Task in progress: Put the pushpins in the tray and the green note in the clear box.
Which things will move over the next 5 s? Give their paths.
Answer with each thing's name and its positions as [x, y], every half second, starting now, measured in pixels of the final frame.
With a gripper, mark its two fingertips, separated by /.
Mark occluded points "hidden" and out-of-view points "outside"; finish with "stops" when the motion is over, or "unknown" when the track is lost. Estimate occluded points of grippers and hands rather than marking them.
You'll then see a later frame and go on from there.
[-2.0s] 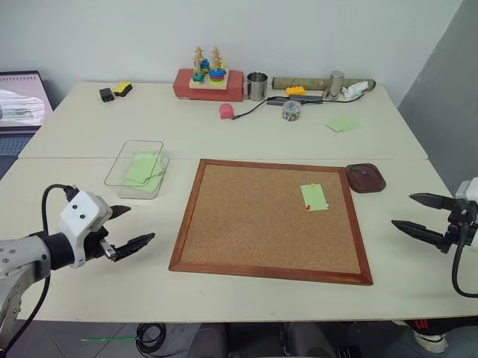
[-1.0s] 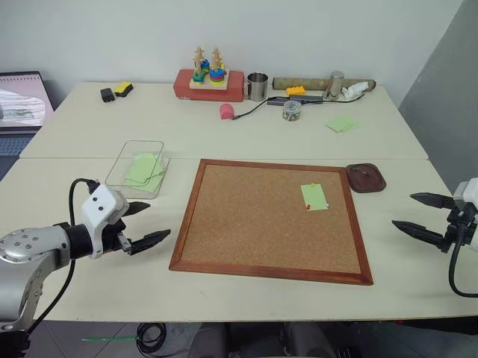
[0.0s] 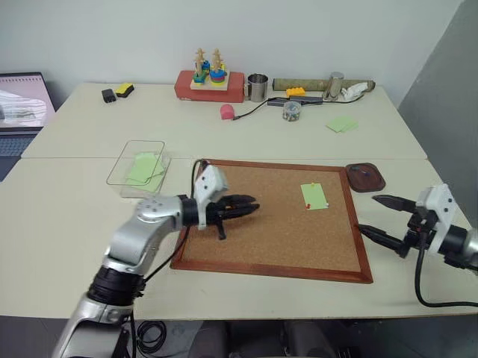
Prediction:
yellow pushpin: [313, 186] [313, 186] [313, 186] [313, 186] hidden hidden hidden hidden hidden [367, 179] [364, 179]
left gripper: [260, 206]/[255, 198] [264, 210]/[262, 206] stops
right gripper: [355, 225]/[372, 197] [327, 200]/[345, 177] [305, 188]/[323, 171] [307, 187]/[316, 176] [308, 185]/[310, 182] [309, 180]/[311, 177] [332, 170]/[334, 168] [362, 170]/[363, 167] [363, 175]/[370, 170] [354, 171]/[379, 157] [318, 205]/[336, 188]

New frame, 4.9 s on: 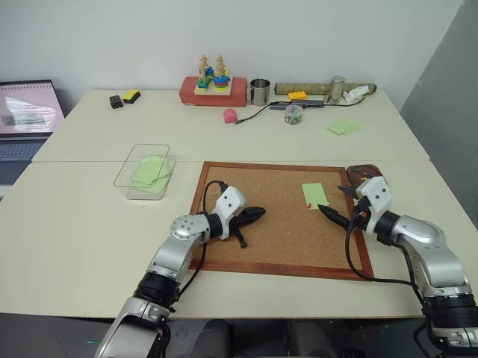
white pushpin: [329, 204] [329, 204] [327, 205] [328, 203] hidden hidden hidden hidden [372, 177] stops
right gripper: [317, 205]/[337, 186] [319, 206]/[333, 194] [324, 205]/[328, 201] [326, 201]/[328, 199] [343, 185]/[345, 183] [364, 181]/[366, 179] [361, 172]/[384, 167] [339, 180]/[358, 168] [307, 210]/[325, 188] [298, 213]/[316, 193] [305, 208]/[315, 198]

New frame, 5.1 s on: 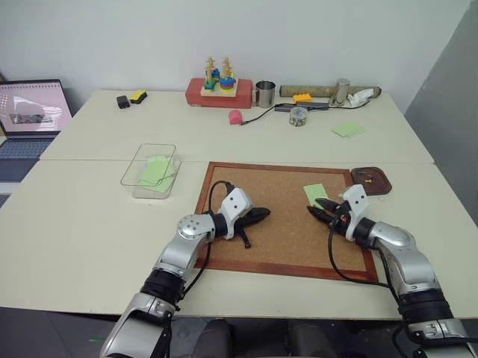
green note: [317, 196] [318, 195] [309, 170] [299, 167] [289, 163] [282, 162] [279, 166] [277, 171] [275, 173] stops
red pushpin: [314, 207] [314, 204] [306, 185] [298, 184] [289, 183] [283, 182] hidden hidden hidden hidden [366, 174]
left gripper: [270, 212]/[269, 210] [270, 212]/[269, 210] [267, 197]/[264, 195] [276, 183]/[273, 181] [284, 169]/[282, 167] [286, 166]/[284, 163] [283, 170]/[282, 167] [281, 174]/[279, 171] stops
right gripper: [307, 207]/[315, 199] [311, 203]/[313, 201] [303, 186]/[305, 183] [294, 186]/[296, 182] [285, 186]/[287, 182] [292, 183]/[294, 179] [323, 178]/[325, 175] [354, 174]/[356, 171] [361, 175]/[364, 172] [361, 174]/[366, 171] [357, 172]/[373, 166]

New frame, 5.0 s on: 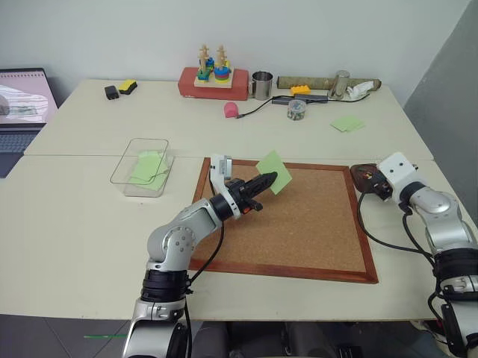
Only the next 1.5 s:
green note: [273, 172] [187, 133] [135, 148] [132, 170]
left gripper: [277, 175]/[276, 172] [193, 138]/[190, 135] [139, 152]/[137, 150] [136, 157]/[116, 148]
right gripper: [357, 172]/[373, 166] [298, 173]/[310, 144] [276, 172]/[285, 142] [275, 173]/[285, 145]

